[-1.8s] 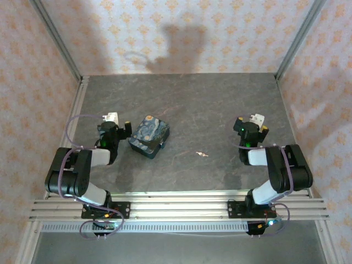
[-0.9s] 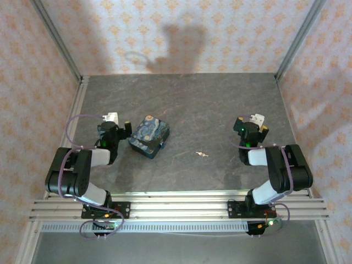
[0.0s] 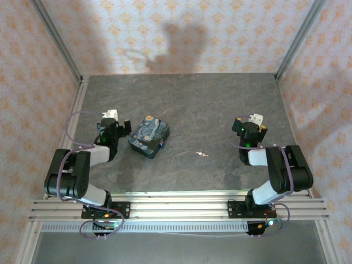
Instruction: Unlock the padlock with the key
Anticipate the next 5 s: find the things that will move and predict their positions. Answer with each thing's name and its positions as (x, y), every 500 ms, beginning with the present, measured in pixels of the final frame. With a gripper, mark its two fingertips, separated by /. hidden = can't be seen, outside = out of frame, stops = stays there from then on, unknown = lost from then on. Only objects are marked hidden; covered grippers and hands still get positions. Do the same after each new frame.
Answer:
blue Starry Night tin box: (149, 136) (149, 136) (159, 129) (168, 122) (178, 116) (183, 111) (179, 105) stops
small blue padlock: (163, 145) (163, 145) (168, 140) (173, 134) (178, 129) (182, 124) (181, 118) stops
robot's left gripper: (106, 123)/(125, 121) (89, 118)/(107, 107) (123, 151)/(134, 145) (144, 136)/(147, 134) (158, 113)/(160, 112) (164, 106)/(167, 105) (156, 105)/(161, 103) (144, 112)/(155, 108) (150, 144)/(162, 142) (160, 148)/(171, 147) (159, 147)/(171, 147)
robot's right gripper: (241, 120)/(260, 126) (232, 92)/(250, 98) (166, 110)/(184, 108) (165, 119)/(182, 117) (181, 111)/(195, 113) (186, 106)/(199, 110) (180, 94)/(195, 97) (193, 107)/(211, 108) (199, 152)/(207, 150) (198, 151)/(205, 146) (199, 156)/(204, 152)

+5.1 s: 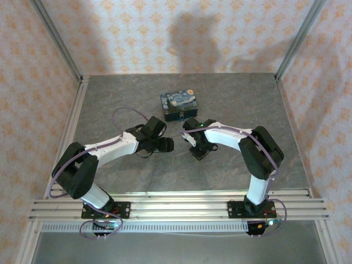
small silver keys on a ring: hidden hidden hidden (186, 139) (182, 131) (178, 130) (178, 130) (178, 129) (176, 126) (175, 136) (175, 136)
robot's left gripper: (159, 147)/(171, 147) (159, 147)/(171, 146) (157, 144)/(168, 143) (159, 140)/(166, 138) (168, 128)/(174, 125) (173, 127)/(177, 125) (174, 127)/(177, 126) (177, 126)/(177, 126) (177, 121)/(177, 121) (178, 128)/(178, 128) (178, 129)/(178, 129)
robot's right gripper: (199, 156)/(204, 152) (201, 154)/(201, 154) (198, 152)/(199, 152) (194, 148)/(194, 148) (185, 133)/(185, 133) (180, 131)/(180, 131) (179, 132)/(179, 132) (177, 133)/(182, 131) (184, 136)/(189, 131) (180, 137)/(183, 134) (176, 138)/(178, 134)

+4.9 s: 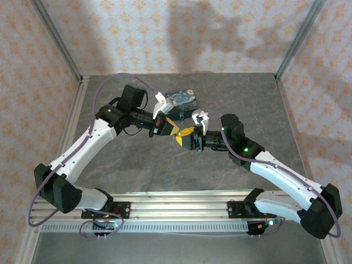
small silver keys on a ring: (175, 136) (175, 135) (174, 129) (174, 127) (173, 125) (174, 125) (173, 125) (173, 125) (173, 124) (173, 124) (173, 127)
robot's left gripper: (178, 129)/(178, 129) (178, 129)/(178, 129) (172, 120)/(175, 123) (172, 121)/(173, 121) (172, 120)/(173, 121) (172, 122)/(173, 124) (172, 123)/(173, 124) (172, 125)/(172, 125) (172, 122)/(172, 122) (172, 121)/(172, 121) (171, 124)/(171, 124)
robot's right gripper: (177, 138)/(179, 134) (175, 136)/(175, 136) (175, 132)/(175, 132) (174, 127)/(174, 127) (174, 127)/(174, 127) (173, 127)/(173, 127) (173, 127)/(173, 127) (173, 128)/(173, 128) (173, 126)/(174, 125) (175, 125)/(177, 124) (180, 122)/(183, 121)

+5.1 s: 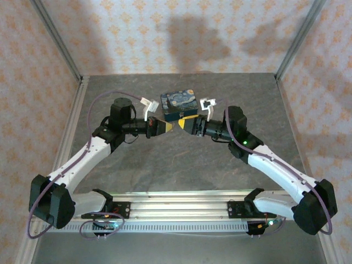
small silver keys on a ring: (173, 127) (174, 129) (175, 132) (175, 132) (175, 126) (175, 120) (175, 117) (173, 119) (172, 116) stops
robot's left gripper: (171, 126)/(171, 126) (174, 128)/(174, 129) (175, 128)/(175, 128) (175, 128)/(175, 128) (168, 121)/(173, 125) (149, 121)/(164, 125) (148, 122)/(163, 125) (153, 121)/(162, 123) (166, 118)/(169, 119) (167, 116)/(169, 117) (168, 114)/(171, 114)
robot's right gripper: (180, 121)/(183, 120) (176, 125)/(179, 123) (176, 125)/(178, 124) (176, 124)/(177, 124) (185, 112)/(186, 112) (180, 109)/(180, 109) (177, 110)/(177, 110) (176, 112)/(176, 112) (176, 108)/(176, 107) stops

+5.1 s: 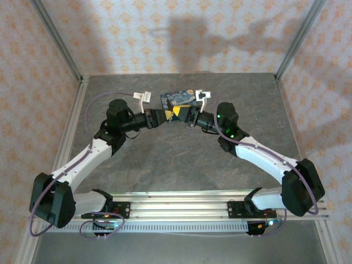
robot's left gripper: (169, 113)/(171, 113) (172, 113)/(174, 113) (172, 115)/(172, 115) (172, 117)/(172, 117) (171, 115)/(174, 116) (172, 114)/(173, 114) (172, 115)/(173, 116) (172, 116)/(173, 116) (173, 116)/(173, 116) (167, 119)/(167, 119) (148, 118)/(148, 118)
robot's right gripper: (174, 108)/(175, 108) (174, 108)/(175, 108) (174, 109)/(176, 109) (173, 113)/(173, 113) (174, 112)/(174, 112) (174, 111)/(174, 111) (175, 111)/(175, 111) (175, 111)/(175, 111) (175, 111)/(175, 111) (184, 103)/(193, 105) (191, 96)/(205, 101)

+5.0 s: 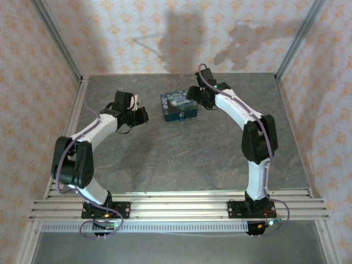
blue Starry Night tin box: (179, 105) (181, 108) (184, 112) (186, 128) (186, 128) (187, 127) (187, 124) (188, 123) (187, 122) (185, 122) (184, 122)
small blue padlock: (182, 118) (183, 121) (185, 125) (185, 142) (186, 142) hidden hidden hidden hidden hidden hidden
robot's left gripper: (147, 118)/(148, 118) (151, 112)/(151, 112) (164, 119)/(164, 119) (165, 131)/(165, 131) (152, 127)/(152, 127) (148, 133)/(148, 133) (149, 136)/(149, 136) (149, 136)/(149, 136) (149, 135)/(149, 135) (152, 140)/(152, 140) (157, 141)/(158, 141)
robot's right gripper: (191, 96)/(205, 101) (190, 98)/(201, 101) (193, 108)/(201, 112) (198, 124)/(208, 129) (194, 133)/(205, 136) (179, 141)/(189, 142) (181, 137)/(190, 137) (183, 136)/(191, 137) (184, 137)/(187, 137) (184, 137)/(188, 137) (182, 133)/(185, 134)

